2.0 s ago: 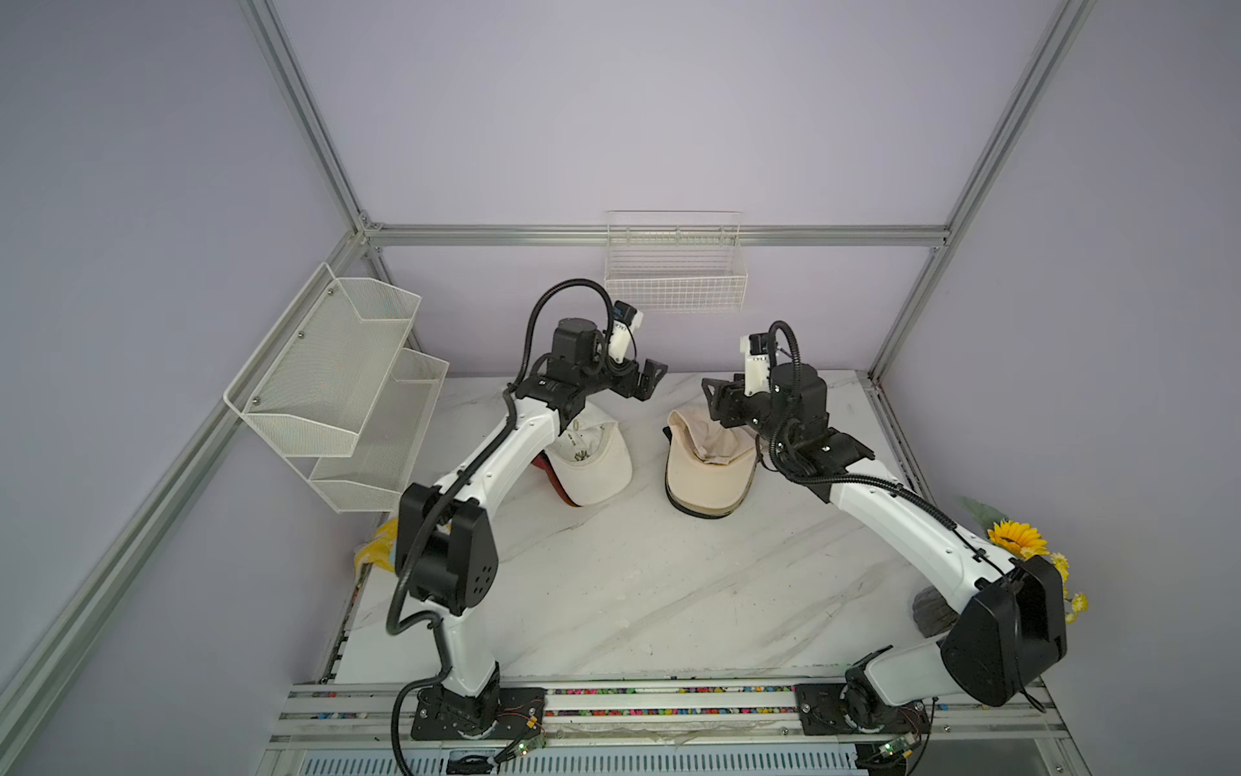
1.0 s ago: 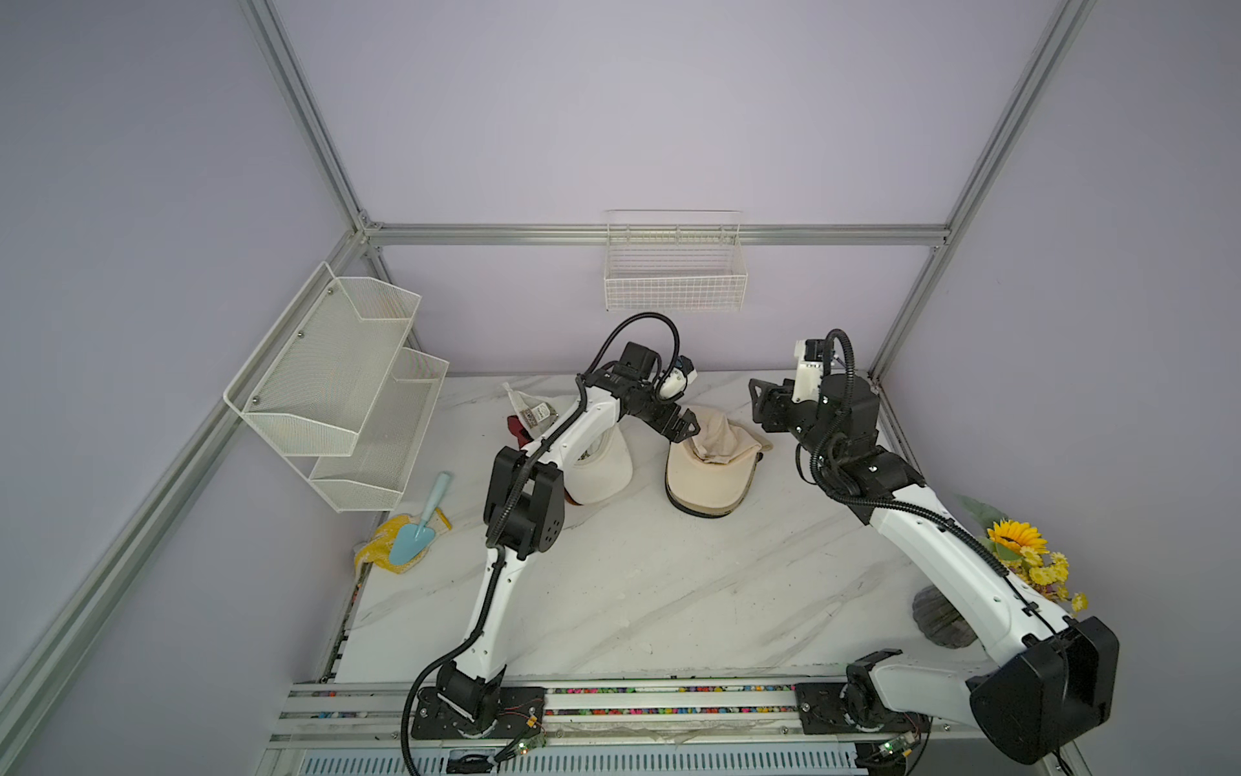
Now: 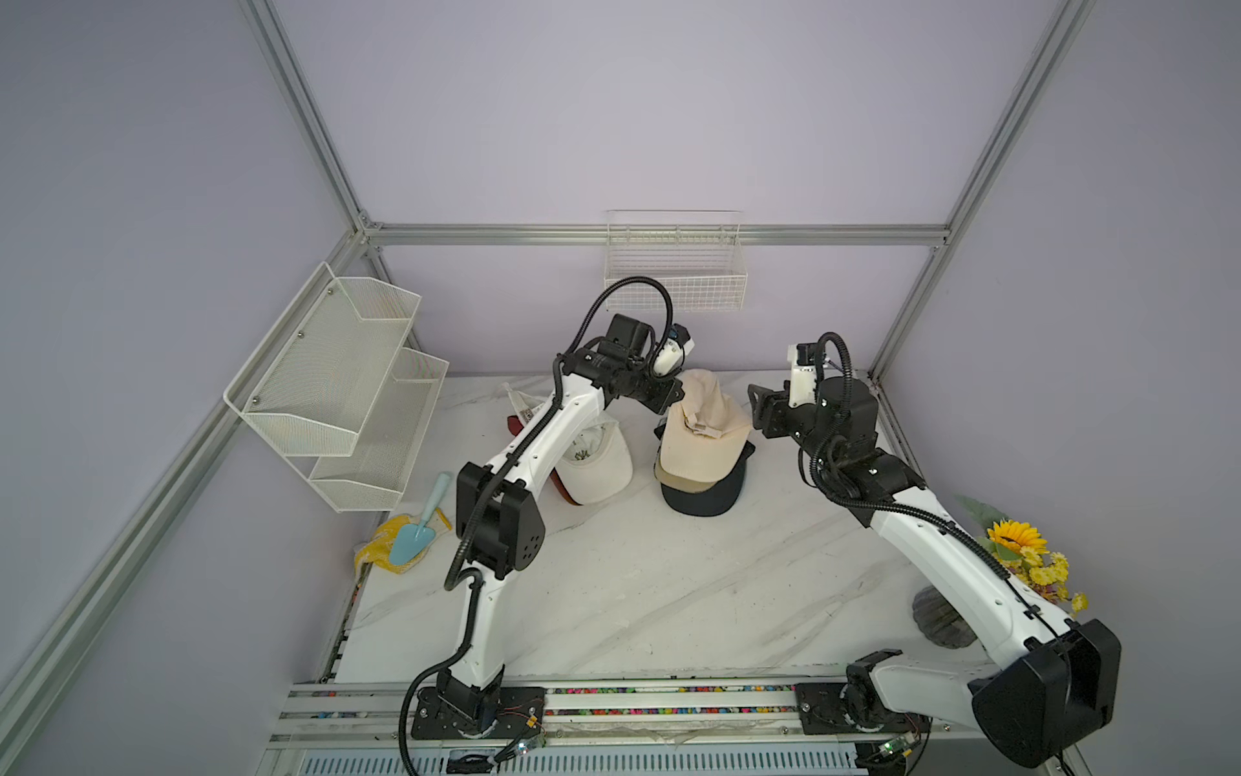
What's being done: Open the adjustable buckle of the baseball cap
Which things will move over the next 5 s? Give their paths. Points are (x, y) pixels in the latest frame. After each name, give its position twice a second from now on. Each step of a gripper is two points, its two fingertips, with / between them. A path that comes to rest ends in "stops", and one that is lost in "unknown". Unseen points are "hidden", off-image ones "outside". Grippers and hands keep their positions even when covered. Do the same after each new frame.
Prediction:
cream baseball cap: (702, 427) (690, 423) (708, 438) (679, 456) (679, 456) (679, 456) (679, 456) (679, 456) (679, 456) (679, 456) (672, 438)
tan baseball cap: (698, 442) (650, 442) (669, 452) (659, 468) stops
robot's left gripper: (682, 394)/(683, 394) (669, 389)/(671, 390) (686, 399)/(689, 400) (665, 407)/(695, 420) (650, 379)/(685, 399) (649, 400)/(672, 412) (651, 410)/(672, 420) (658, 413)/(679, 420) (662, 414)/(682, 420) (666, 416)/(682, 420) (674, 417)/(675, 418)
robot's right gripper: (749, 389)/(782, 384) (727, 410)/(759, 397) stops

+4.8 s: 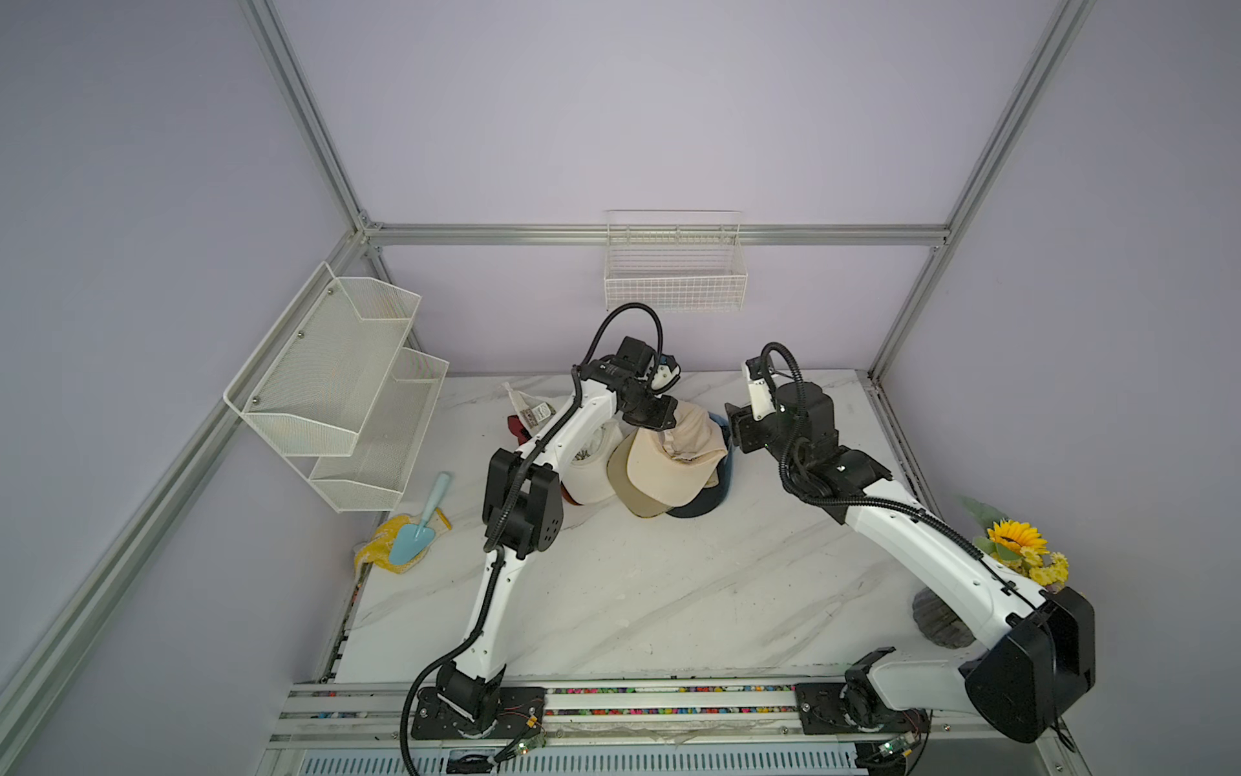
cream baseball cap: (679, 456) (662, 412) (654, 398) (652, 399) (649, 392) (645, 385) (662, 383) (693, 390) (680, 403) (668, 412) (655, 421)
robot's left gripper: (675, 424)/(676, 424) (671, 376)/(672, 376) (665, 361)/(666, 361) (659, 355)/(660, 355) (654, 344)/(655, 344) (653, 338)/(654, 338) (655, 337)/(656, 337) (609, 371)/(658, 376) (633, 347)/(669, 354) (677, 368)/(707, 374) (678, 375)/(703, 381)
robot's right gripper: (728, 406)/(760, 394) (718, 409)/(751, 394) (691, 431)/(723, 409) (681, 442)/(713, 418) (663, 445)/(694, 421) (664, 428)/(695, 408) (694, 389)/(695, 388) (724, 360)/(725, 360) (701, 376)/(702, 376) (688, 383)/(689, 382) (683, 382)/(684, 382)

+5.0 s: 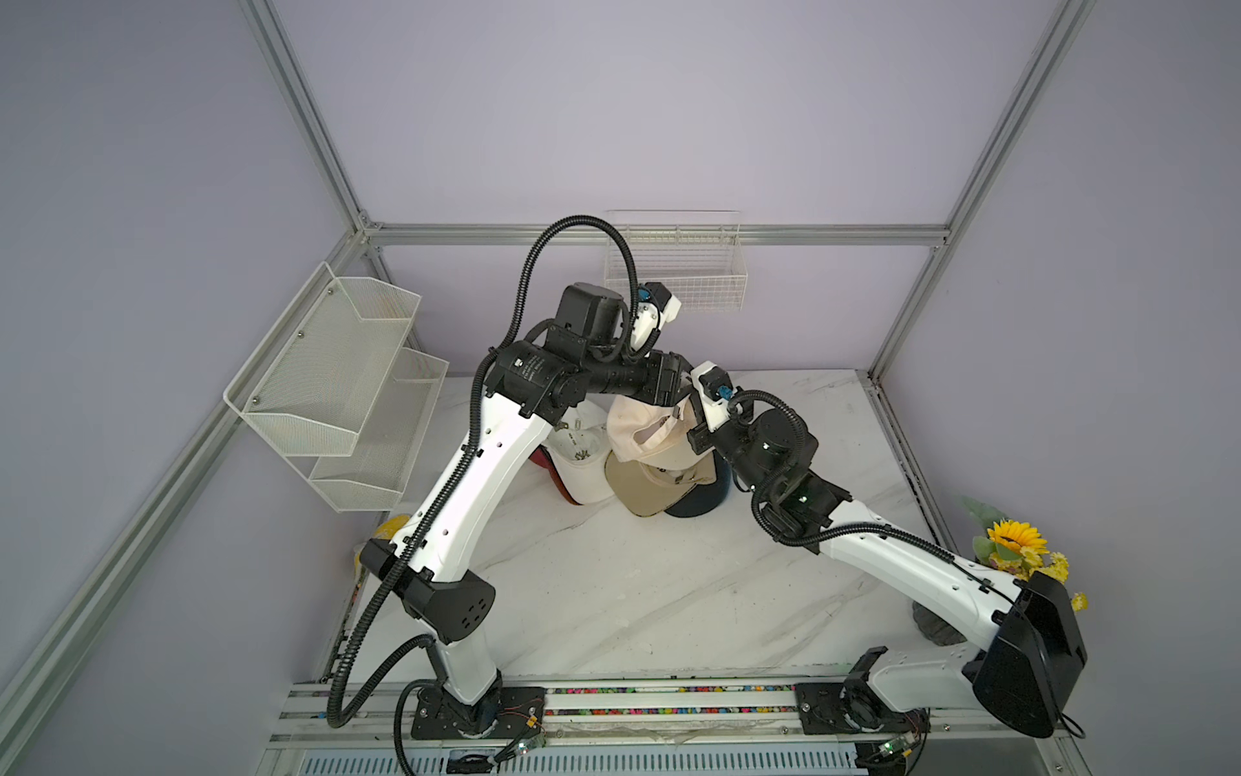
cream baseball cap: (655, 421) (650, 421) (648, 415) (652, 414) (661, 406) (664, 397) (664, 375) (658, 361) stops
robot's left gripper: (678, 375)/(703, 381) (681, 378)/(704, 385) (688, 380)/(701, 384) (692, 381)/(693, 382) (675, 400)/(676, 400) (657, 409)/(658, 409) (664, 405)/(670, 407) (604, 382)/(659, 409) (643, 386)/(686, 417) (655, 364)/(693, 390) (672, 367)/(689, 380)
robot's right gripper: (683, 382)/(684, 382) (683, 380)/(683, 379) (682, 381)/(683, 381) (684, 381)/(684, 380) (699, 356)/(700, 356) (681, 359)/(682, 359) (681, 352)/(682, 352) (688, 320)/(689, 320) (681, 320)/(682, 319) stops

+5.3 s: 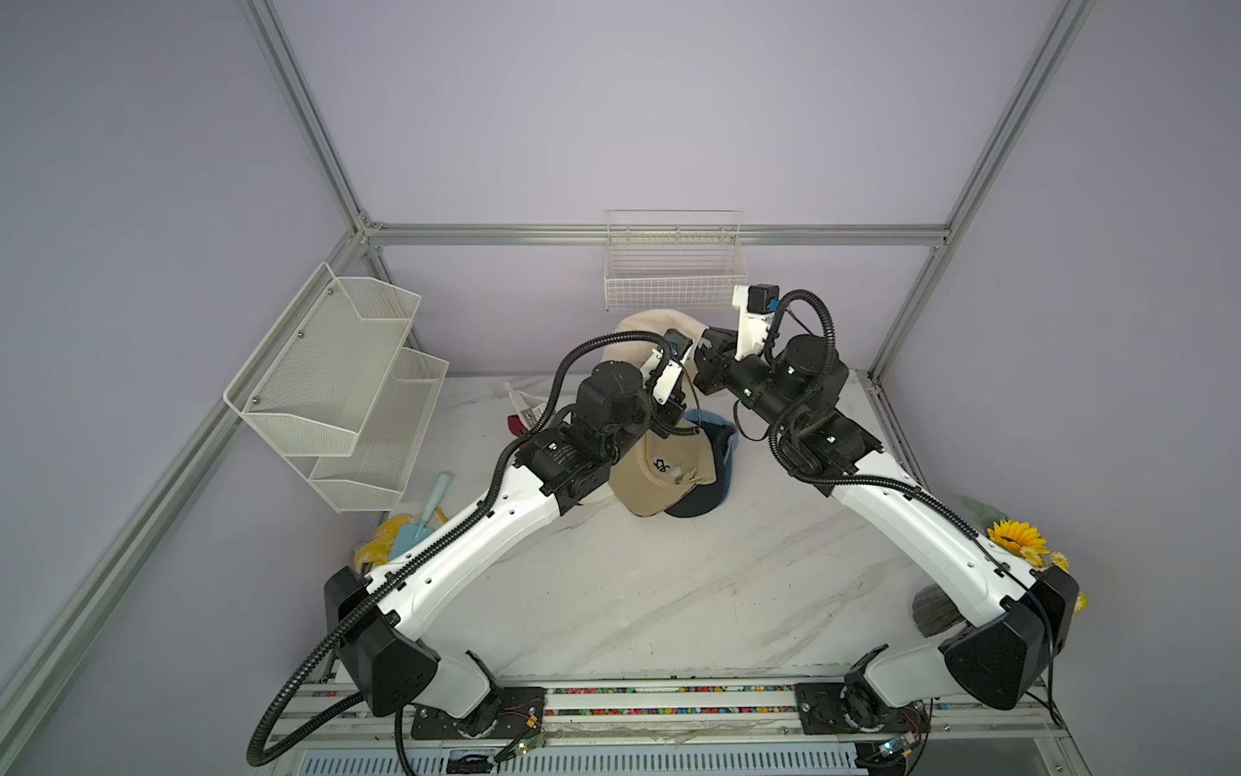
cream baseball cap: (655, 363) (661, 392) (670, 420) (673, 431) (669, 431) (658, 426) (632, 421) (546, 456) (512, 498) (502, 514) (498, 520)
robot's left gripper: (673, 367)/(682, 373) (667, 357)/(668, 358) (674, 366)/(675, 367) (680, 373)/(681, 374) (685, 382)/(686, 383) (666, 409)/(667, 410) (590, 385)/(591, 385) (473, 409)/(475, 409) (432, 438)/(433, 438) (399, 440)/(454, 423) (434, 392)/(492, 380)
robot's right gripper: (684, 328)/(685, 328) (680, 355)/(681, 355) (675, 358)/(687, 353) (677, 361)/(692, 353) (681, 359)/(682, 359) (686, 335)/(686, 335) (659, 343)/(659, 343) (562, 412)/(562, 412) (524, 450)/(531, 446) (565, 422)/(584, 411) (660, 440)/(667, 439)

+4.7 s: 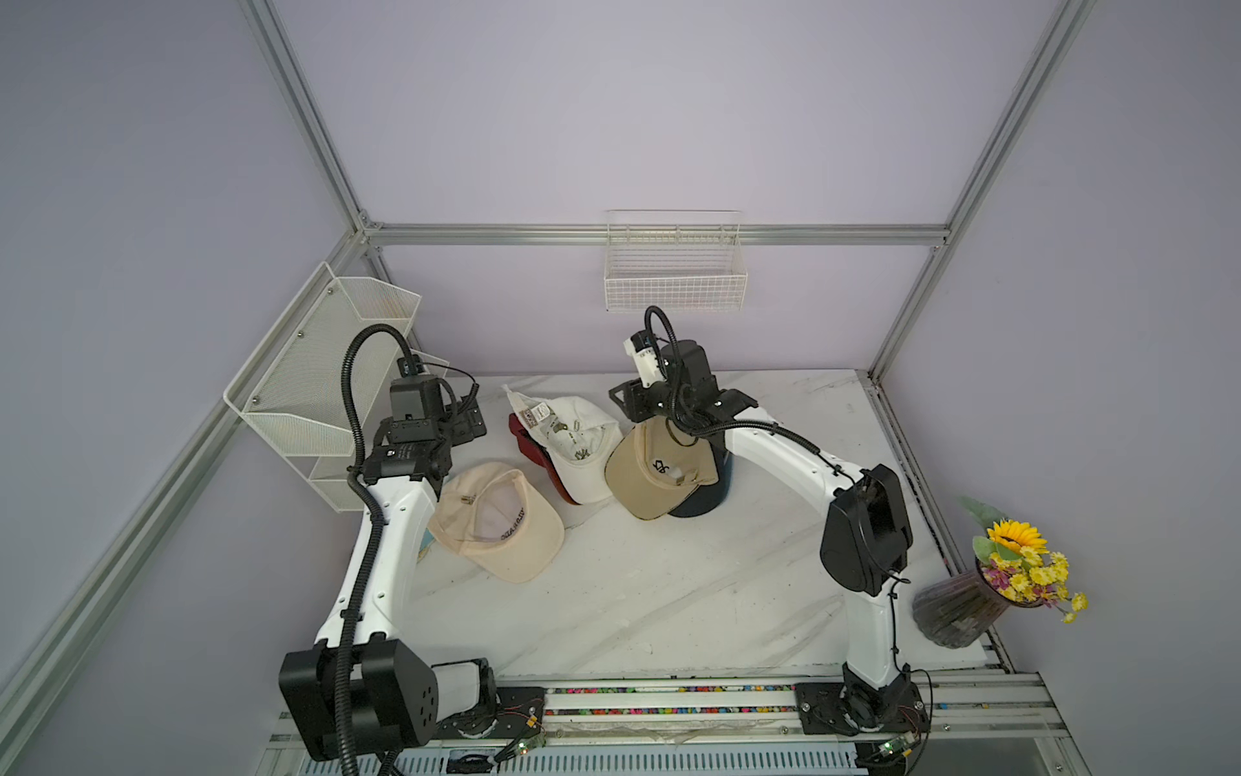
tan baseball cap: (659, 468) (661, 466) (693, 464) (712, 464) (712, 464) (719, 466) (702, 433) (655, 450) (638, 454) stops
navy baseball cap: (696, 468) (698, 469) (730, 473) (748, 475) (748, 475) (752, 473) stops
robot's left gripper: (412, 424)/(468, 408) (459, 387)/(514, 379) (552, 380)/(600, 387) (652, 377)/(684, 395) (686, 424)/(704, 437) (701, 437)/(702, 437) (683, 401)/(684, 402) (642, 414)/(643, 415) (624, 417)/(625, 417) stops
robot's right gripper: (611, 394)/(624, 389) (670, 454)/(678, 452) (722, 454)/(737, 452) (732, 398)/(758, 398) (739, 395)/(765, 395) (739, 397)/(765, 397) (746, 399)/(774, 396) (717, 431)/(745, 416) (702, 467)/(726, 443) (695, 477)/(716, 450) (692, 477)/(712, 451)

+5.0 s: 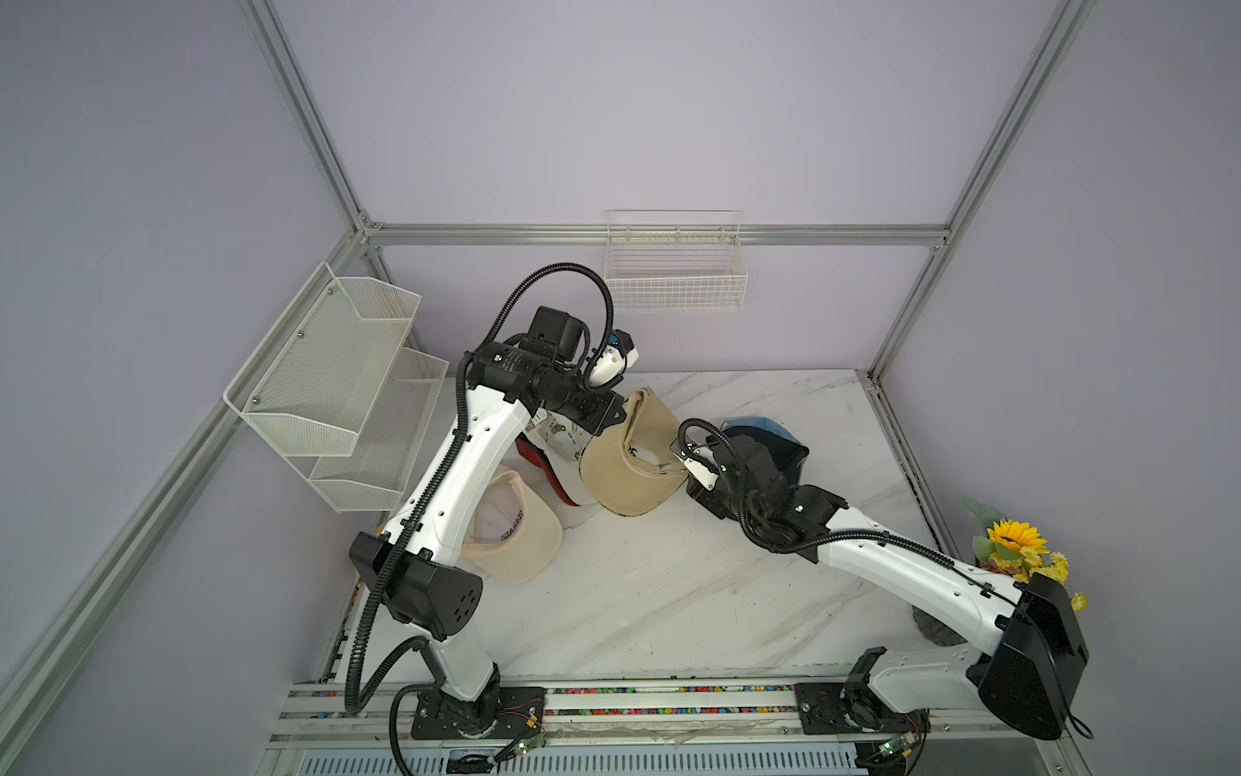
tan baseball cap: (634, 454) (632, 456) (629, 458) (630, 461) (635, 463) (642, 469) (703, 471) (682, 492) (683, 492) (699, 480) (698, 481)
robot's left gripper: (623, 417)/(624, 418) (620, 417)/(622, 417) (616, 418)/(617, 419) (619, 422)/(620, 422) (627, 423)/(628, 424) (624, 431)/(625, 432) (586, 405)/(628, 427) (650, 402)/(679, 412) (670, 401)/(690, 407) (669, 413)/(685, 417) (674, 417)/(683, 419)
robot's right gripper: (692, 477)/(712, 451) (693, 477)/(713, 451) (693, 480)/(712, 454) (692, 477)/(711, 451) (683, 460)/(693, 447) (697, 438)/(698, 437) (707, 423)/(708, 423) (692, 427)/(693, 426) stops

